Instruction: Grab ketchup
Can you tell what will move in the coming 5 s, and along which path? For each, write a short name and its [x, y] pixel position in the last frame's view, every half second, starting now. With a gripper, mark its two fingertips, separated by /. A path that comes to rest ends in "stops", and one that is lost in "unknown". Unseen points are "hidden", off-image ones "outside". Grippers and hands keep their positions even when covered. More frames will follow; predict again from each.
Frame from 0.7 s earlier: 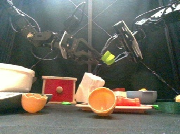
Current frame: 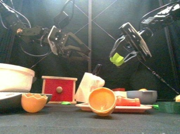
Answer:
light green toy vegetable piece: [117, 59] [127, 70] [137, 80] [143, 87] [143, 88] [143, 90] stops
left gripper: [91, 50]/[89, 59] [88, 51]/[87, 60] [85, 52]/[85, 61] [84, 52]/[83, 61] [83, 53]/[83, 62] [83, 53]/[83, 62] [82, 55]/[82, 63] [80, 56]/[81, 64] [78, 57]/[80, 65] [76, 58]/[78, 67] [76, 58]/[78, 67]
right gripper: [110, 57]/[123, 62] [120, 69]/[132, 72] [131, 80]/[141, 82] [137, 86]/[147, 88] [136, 84]/[147, 86] [136, 82]/[148, 85] [137, 81]/[150, 84] [136, 75]/[146, 80] [133, 79]/[138, 83] [130, 97]/[132, 96] [129, 101]/[131, 103]

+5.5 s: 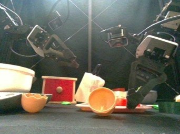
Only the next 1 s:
red ketchup bottle: [125, 102] [124, 100] [122, 98]

